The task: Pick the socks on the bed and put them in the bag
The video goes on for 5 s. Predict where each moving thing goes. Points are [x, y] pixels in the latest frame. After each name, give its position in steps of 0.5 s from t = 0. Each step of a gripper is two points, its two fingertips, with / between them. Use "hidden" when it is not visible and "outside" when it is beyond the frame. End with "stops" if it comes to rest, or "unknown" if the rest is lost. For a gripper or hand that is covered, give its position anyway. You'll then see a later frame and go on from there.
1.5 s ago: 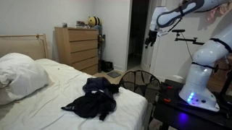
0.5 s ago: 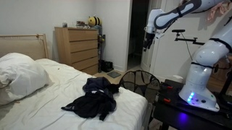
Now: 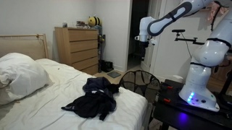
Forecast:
black sock: [113, 87] [113, 87] [113, 87] [113, 87] [113, 87] [113, 87] [113, 86] [112, 79] [112, 63] [124, 57] [135, 51]
gripper: [143, 57]/[143, 61] [137, 64]/[139, 68] [129, 70]/[131, 75] [121, 74]/[122, 80] [116, 79]/[118, 85] [115, 83]/[116, 89] [114, 84]/[115, 86] [114, 77]/[114, 78] [112, 58]/[112, 58] [124, 41]/[124, 41] [138, 43]/[138, 43]

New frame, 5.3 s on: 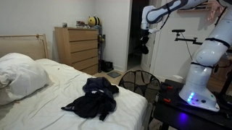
black sock: [142, 49] [140, 66] [138, 81] hidden hidden hidden hidden hidden hidden hidden hidden
gripper: [144, 47]/[143, 48] [143, 54]/[143, 54] [143, 57]/[141, 58] [140, 56]/[137, 59] [133, 63]/[133, 66] [125, 72]/[126, 77] [119, 76]/[120, 82] [117, 81]/[118, 87] [116, 84]/[117, 91] [115, 85]/[116, 91] [115, 87]/[115, 89]

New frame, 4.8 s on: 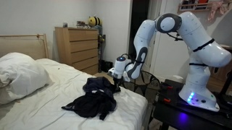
black sock: [115, 89] [116, 81] [116, 72] [118, 62] [117, 56] [120, 74] [121, 90] [120, 98] stops
navy blue garment: [99, 87] [101, 86] [102, 84] [104, 81] [105, 79] [106, 83] [106, 87] stops
gripper: [115, 86]/[115, 90] [114, 87]/[115, 88] [115, 76]/[115, 76] [119, 61]/[119, 62] [117, 55]/[117, 55] [116, 62]/[116, 62] [119, 61]/[120, 64] [127, 67]/[129, 70] [128, 73]/[130, 76] [127, 83]/[130, 86] [123, 90]/[126, 95]

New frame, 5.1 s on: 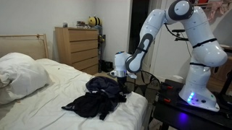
black sock: [120, 99] [120, 99] [120, 99] [119, 95] [117, 78] [119, 65] [127, 61] [135, 59] [143, 56] [144, 57] hidden
gripper: [121, 91]/[124, 96] [119, 91]/[121, 98] [119, 94]/[120, 98] [119, 92]/[119, 92] [118, 74]/[118, 74] [119, 60]/[119, 60] [129, 53]/[129, 53] [138, 52]/[138, 52] [143, 53]/[143, 53] stops

